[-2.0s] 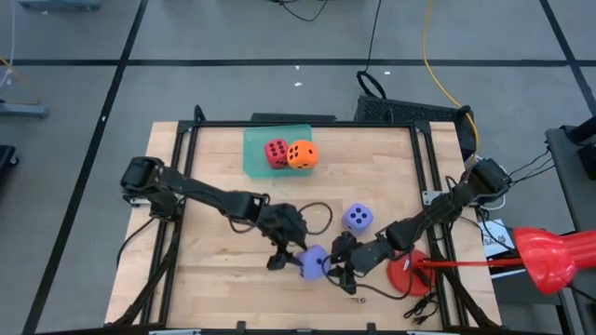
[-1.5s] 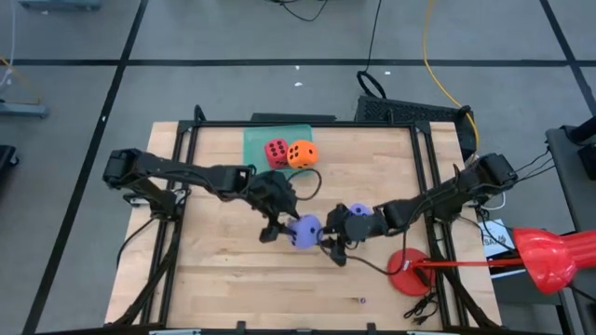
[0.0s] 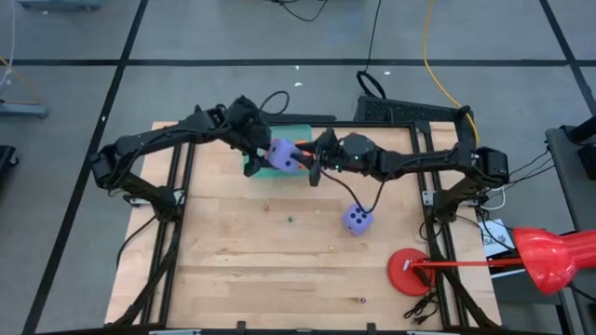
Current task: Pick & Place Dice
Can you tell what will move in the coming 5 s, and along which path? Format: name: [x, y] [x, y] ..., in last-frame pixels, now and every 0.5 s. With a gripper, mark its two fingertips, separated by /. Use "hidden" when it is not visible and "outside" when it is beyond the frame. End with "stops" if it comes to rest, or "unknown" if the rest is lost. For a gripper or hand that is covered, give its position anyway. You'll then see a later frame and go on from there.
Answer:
large purple foam die: [284, 155] [278, 154] [275, 153] [276, 147] [267, 149] [262, 149] [262, 152] [261, 156] [259, 157] stops
robot's left gripper: [276, 152]/[275, 164] [272, 152]/[271, 164] [265, 146]/[265, 158] [264, 141]/[263, 153] [256, 145]/[256, 156] [250, 144]/[251, 154] [249, 145]/[251, 154] [244, 148]/[246, 158] [238, 145]/[241, 155] [238, 139]/[241, 150] [257, 154]/[257, 167]
robot's right gripper: [291, 159]/[294, 151] [286, 161]/[290, 153] [284, 158]/[288, 151] [285, 152]/[288, 145] [271, 152]/[275, 145] [268, 153]/[272, 146] [266, 150]/[270, 144] [264, 152]/[268, 146] [264, 155]/[267, 148] [270, 155]/[273, 147] [284, 176]/[285, 167]

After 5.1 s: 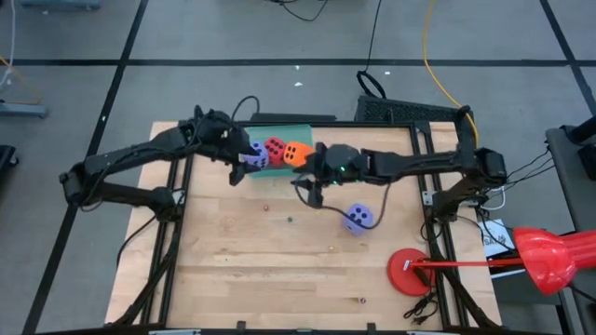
robot's left gripper: [260, 157]/[262, 170] [281, 170]/[282, 185] [310, 188]/[310, 203] [319, 195]/[320, 209] [326, 201]/[327, 215] [326, 201]/[327, 215] [333, 202]/[334, 216] [329, 216]/[330, 228] [329, 214]/[329, 227] [323, 213]/[324, 225] [332, 215]/[333, 228]
robot's right gripper: [292, 182]/[294, 173] [331, 199]/[334, 190] [356, 223]/[357, 213] [382, 232]/[384, 224] [382, 224]/[385, 216] [381, 230]/[384, 222] [375, 232]/[377, 224] [377, 234]/[378, 226] [378, 222]/[379, 213] [373, 224]/[373, 215] [374, 225]/[374, 217]

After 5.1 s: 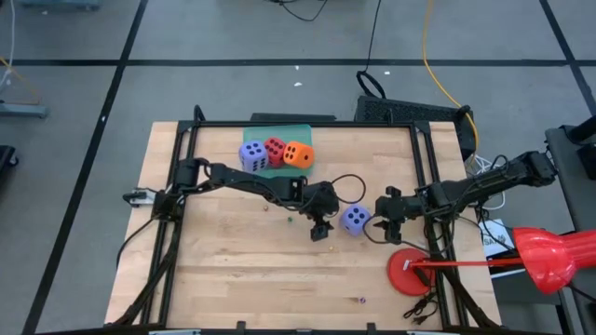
large purple foam die: [356, 219] [356, 218] [356, 217] [354, 216] [351, 215] [346, 210] [342, 203] [333, 191] [319, 171] [307, 152] [297, 139]
robot's left gripper: [332, 214]/[333, 228] [335, 217]/[336, 230] [341, 210]/[342, 224] [339, 209]/[338, 223] [340, 208]/[340, 222] [339, 207]/[339, 222] [335, 199]/[334, 214] [326, 179]/[325, 195] [311, 160]/[310, 176] [296, 141]/[295, 157] [287, 123]/[287, 138]
robot's right gripper: [374, 225]/[374, 217] [369, 231]/[369, 222] [366, 233]/[366, 224] [363, 226]/[364, 217] [358, 224]/[359, 216] [354, 223]/[355, 216] [348, 219]/[350, 210] [338, 203]/[340, 195] [324, 185]/[327, 176] [308, 168]/[311, 159] [303, 150]/[307, 142]

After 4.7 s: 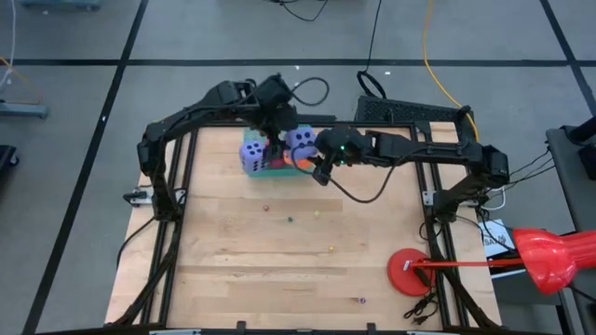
large purple foam die: [302, 143] [294, 136] [284, 142] [278, 154] [245, 203] [223, 220] [205, 226] [198, 229] stops
robot's left gripper: [291, 133]/[291, 148] [284, 123]/[284, 137] [275, 139]/[274, 152] [271, 137]/[272, 149] [269, 139]/[270, 152] [263, 138]/[265, 152] [228, 173]/[231, 187] [207, 205]/[212, 219] [176, 225]/[185, 238] [157, 227]/[168, 239] [159, 231]/[169, 243]
robot's right gripper: [305, 160]/[309, 151] [295, 149]/[299, 142] [290, 158]/[294, 151] [273, 142]/[277, 134] [274, 147]/[278, 140] [280, 152]/[284, 143] [290, 167]/[293, 158] [294, 185]/[296, 175] [300, 204]/[300, 193] [300, 212]/[301, 202] [297, 212]/[297, 202]

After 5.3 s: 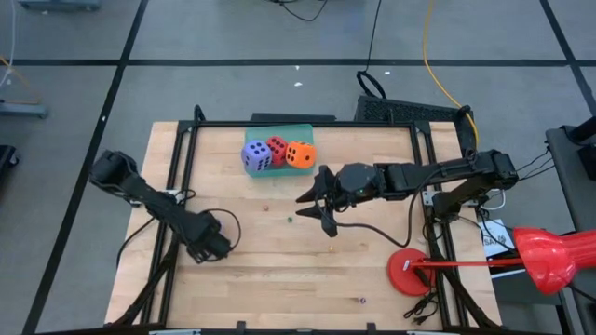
large purple foam die: hidden [234, 220] [255, 212] [269, 213] [269, 214] [269, 214] [269, 215] [272, 217] [282, 222] [292, 228] [297, 234]
robot's left gripper: [177, 232]/[186, 244] [215, 226]/[225, 236] [243, 216]/[252, 226] [258, 222]/[266, 233] [239, 219]/[245, 232] [242, 199]/[246, 213] [245, 200]/[243, 214] [257, 210]/[253, 224] [276, 215]/[274, 228] [281, 220]/[278, 234] [285, 224]/[282, 238]
robot's right gripper: [297, 213]/[297, 203] [299, 222]/[298, 212] [305, 216]/[304, 205] [313, 205]/[313, 195] [309, 218]/[309, 208] [310, 226]/[310, 216] [312, 234]/[312, 224] [312, 236]/[314, 226] [310, 242]/[310, 234] [319, 248]/[320, 240] [317, 251]/[318, 243]

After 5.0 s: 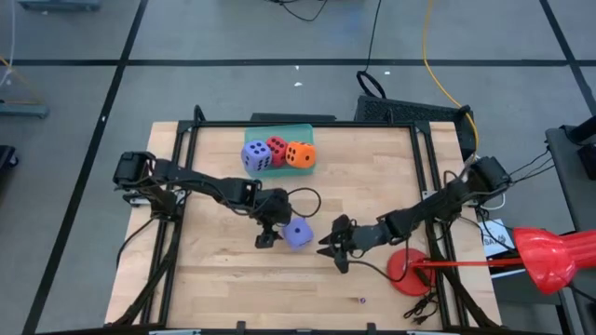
robot's left gripper: [285, 224]/[282, 238] [282, 226]/[279, 240] [279, 226]/[277, 240] [279, 226]/[277, 240] [285, 226]/[284, 240] [287, 231]/[286, 244] [287, 232]/[286, 245] [290, 231]/[290, 245] [295, 226]/[294, 241] [291, 229]/[290, 243] [289, 222]/[288, 236]
robot's right gripper: [317, 251]/[318, 243] [312, 255]/[313, 247] [313, 255]/[314, 247] [315, 246]/[317, 238] [308, 239]/[309, 231] [310, 240]/[311, 232] [314, 243]/[315, 234] [313, 240]/[314, 232] [312, 241]/[314, 232] [307, 240]/[309, 232] [303, 239]/[305, 230]

